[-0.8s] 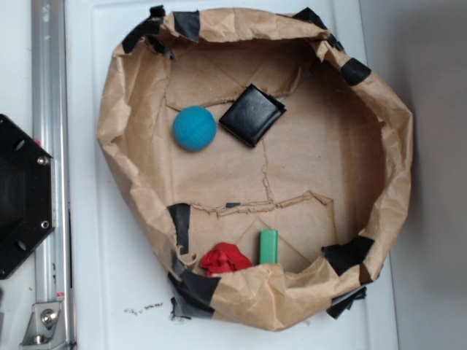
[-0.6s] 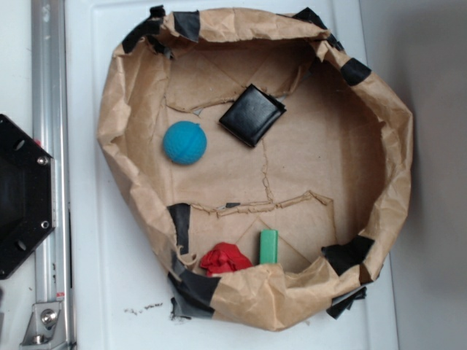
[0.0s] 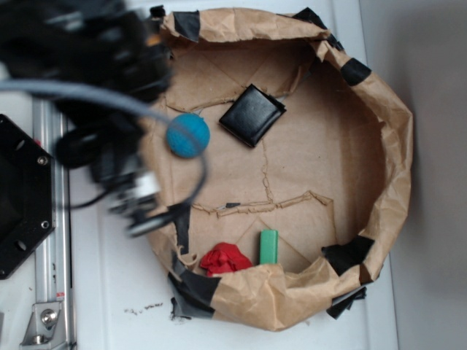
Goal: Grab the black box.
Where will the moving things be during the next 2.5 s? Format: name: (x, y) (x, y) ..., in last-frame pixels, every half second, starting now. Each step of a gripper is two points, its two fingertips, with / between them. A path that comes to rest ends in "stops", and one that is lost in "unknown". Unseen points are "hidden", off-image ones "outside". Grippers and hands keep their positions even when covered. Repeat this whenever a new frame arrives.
blue ball: (188, 136) (192, 139) (210, 143) (213, 147) (212, 146) (188, 140)
black robot gripper: (142, 195)/(98, 113) (239, 174)/(178, 97) (266, 167)/(216, 98) (276, 167)/(233, 103) (274, 163)/(238, 104) (239, 149)/(212, 84)

